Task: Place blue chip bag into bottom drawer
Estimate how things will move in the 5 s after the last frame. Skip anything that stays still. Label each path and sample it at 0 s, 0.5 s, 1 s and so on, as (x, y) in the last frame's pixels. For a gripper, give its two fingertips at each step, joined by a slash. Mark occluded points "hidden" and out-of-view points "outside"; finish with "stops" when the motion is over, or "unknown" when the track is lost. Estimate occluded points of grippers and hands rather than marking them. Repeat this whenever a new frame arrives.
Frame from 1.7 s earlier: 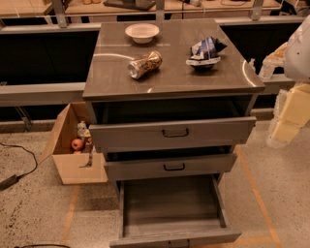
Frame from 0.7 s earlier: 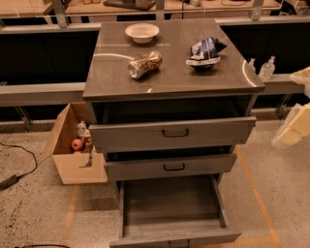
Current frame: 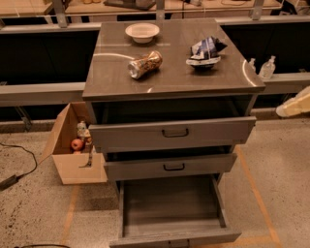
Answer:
robot gripper: (279, 113)/(279, 108) (268, 88)/(268, 84) (259, 74)/(258, 69) (246, 66)/(246, 62) (227, 64)/(227, 60) (205, 60)/(208, 55) (195, 58)/(199, 52) (191, 57)/(195, 50) (194, 56)/(197, 50) (205, 54)/(206, 49) (216, 53)/(216, 48)

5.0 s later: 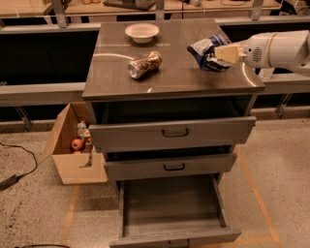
blue chip bag: (211, 54) (208, 58) (205, 62) (200, 75) (192, 110) (185, 140) (182, 156) (181, 163) (185, 178) (187, 188) (183, 194)
robot gripper: (216, 53)/(216, 48) (213, 56)/(213, 52) (210, 60)/(210, 56) (205, 72)/(205, 68) (196, 108)/(196, 104) (186, 139)/(187, 135) (181, 155)/(183, 151) (178, 162)/(180, 158) (181, 178)/(184, 174) (183, 188)/(186, 184) (179, 195)/(182, 191)

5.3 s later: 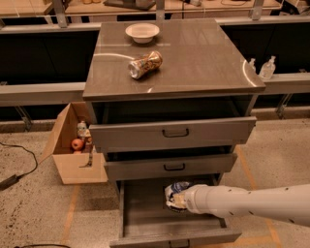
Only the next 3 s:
blue chip bag: (179, 197) (177, 204) (176, 209) (177, 209) (177, 209) (174, 216) (174, 216)
robot gripper: (174, 199)/(177, 194) (172, 206)/(175, 201) (171, 210)/(174, 206) (170, 210)/(174, 206) (170, 210)/(173, 205) (169, 208)/(172, 202) (174, 209)/(178, 203)

